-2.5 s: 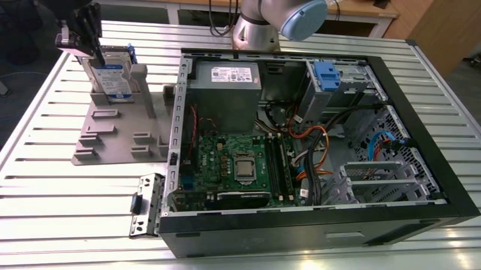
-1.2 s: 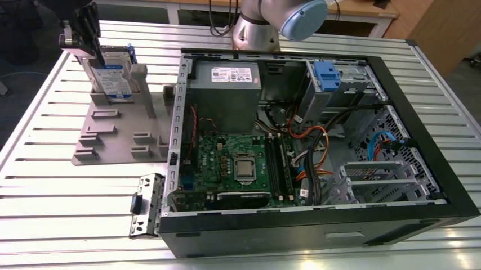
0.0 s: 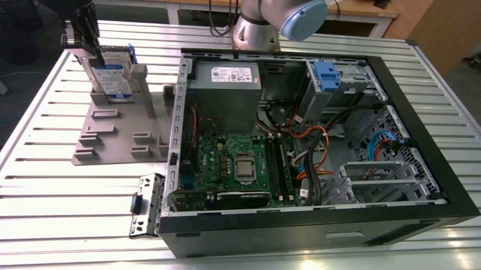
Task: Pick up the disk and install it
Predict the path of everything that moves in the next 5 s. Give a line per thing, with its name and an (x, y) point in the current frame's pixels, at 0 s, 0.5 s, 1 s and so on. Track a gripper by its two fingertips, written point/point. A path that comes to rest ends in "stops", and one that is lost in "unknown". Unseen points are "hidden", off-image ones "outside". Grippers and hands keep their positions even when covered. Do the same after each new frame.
gripper: (99, 65)/(99, 65) (99, 65)/(99, 65) (99, 63)/(98, 67) (100, 58)/(97, 71) (100, 57)/(97, 72) (98, 55)/(94, 70) (98, 52)/(95, 66) (100, 48)/(96, 62) (100, 43)/(97, 57) (98, 42)/(94, 56) (96, 39)/(93, 53)

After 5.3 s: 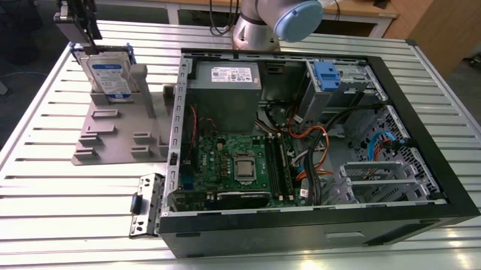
gripper: (96, 39)/(93, 53) (98, 43)/(95, 57) (99, 46)/(96, 60) (100, 50)/(97, 64) (102, 54)/(99, 67) (103, 57)/(100, 71) (106, 60)/(101, 74) stops

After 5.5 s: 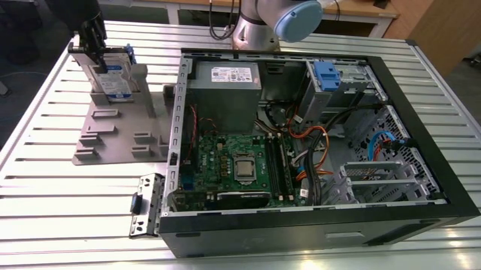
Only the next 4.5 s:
hard disk in blue caddy: (111, 75) (111, 74) (110, 73) (110, 71) (109, 69) (107, 67) (107, 63) stops
gripper: (105, 63)/(103, 71) (105, 63)/(103, 71) (104, 61)/(102, 70) (103, 59)/(101, 67) (102, 56)/(99, 65) (101, 54)/(98, 63) (100, 51)/(97, 59) (99, 49)/(96, 57) stops

